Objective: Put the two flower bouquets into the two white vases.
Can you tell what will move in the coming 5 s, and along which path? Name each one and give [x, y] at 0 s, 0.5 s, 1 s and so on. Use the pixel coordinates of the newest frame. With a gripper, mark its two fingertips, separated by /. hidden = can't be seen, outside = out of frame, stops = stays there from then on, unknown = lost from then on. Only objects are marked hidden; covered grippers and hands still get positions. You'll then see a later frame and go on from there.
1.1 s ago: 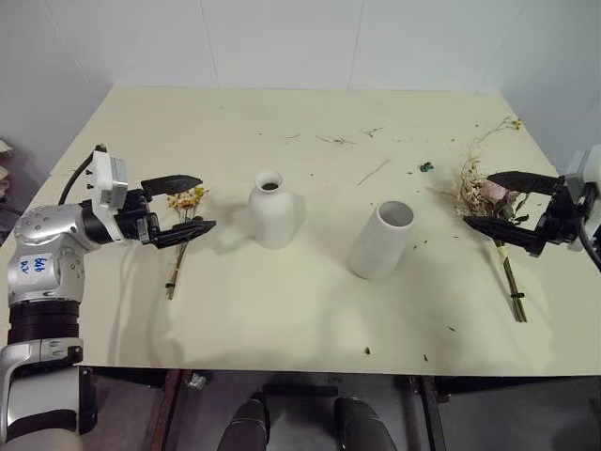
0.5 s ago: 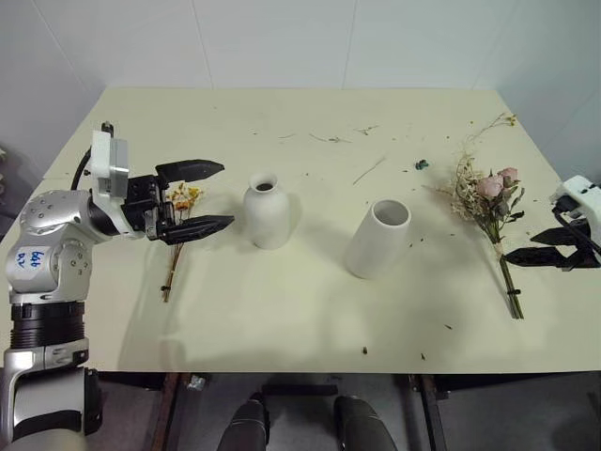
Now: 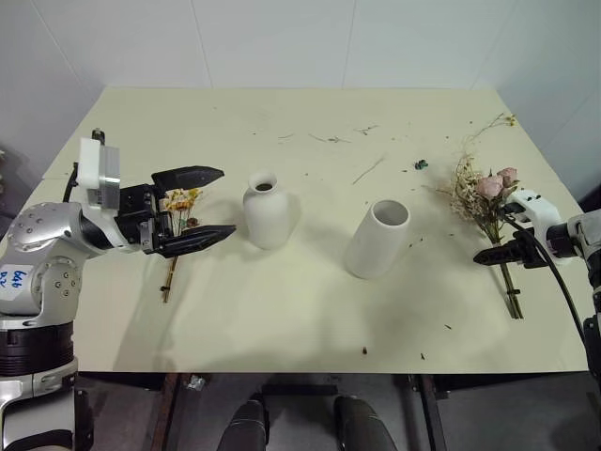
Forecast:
large bouquet with pink roses: [489, 212] [513, 120] [531, 28] [464, 71] [374, 146] [381, 139] [383, 137] [385, 138] [387, 138] [390, 139] [393, 140]
small yellow and orange bouquet: [179, 227] [178, 228] [179, 227] [182, 225] [182, 225] [185, 225] [186, 225] [190, 225] [198, 194] [221, 59] [252, 17]
left gripper: [224, 174]/[237, 227] [233, 171]/[244, 223] [246, 173]/[254, 222] [240, 175]/[252, 221] [223, 167]/[240, 212] [156, 201]/[185, 225] [195, 251]/[202, 254] [191, 246]/[195, 249] [192, 220]/[196, 223] [225, 115]/[231, 118] [260, 75]/[266, 79]
right gripper: [481, 254]/[473, 259] [486, 167]/[480, 172] [480, 80]/[472, 86] [442, 108]/[430, 118] [412, 159]/[394, 175] [483, 159]/[456, 197] [458, 208]/[447, 256] [447, 211]/[436, 263] [441, 208]/[429, 261] [445, 195]/[427, 242] [440, 194]/[419, 238]

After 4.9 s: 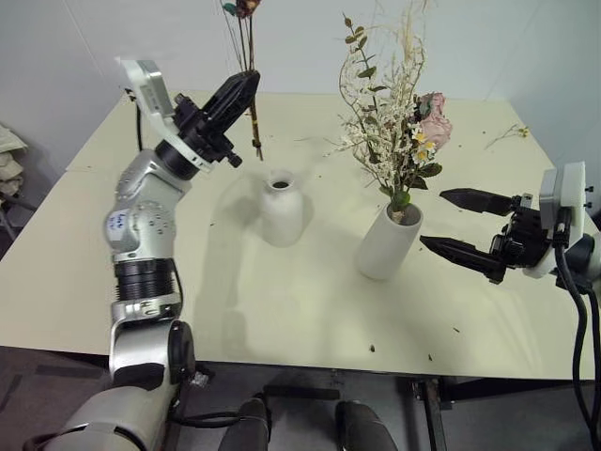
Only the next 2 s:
small yellow and orange bouquet: [246, 13] [269, 39] [269, 82] [279, 112] [276, 148]
left gripper: [254, 70]/[260, 74] [277, 96]/[281, 100] [277, 132]/[283, 135] [273, 149]/[285, 162] [225, 157]/[248, 195]

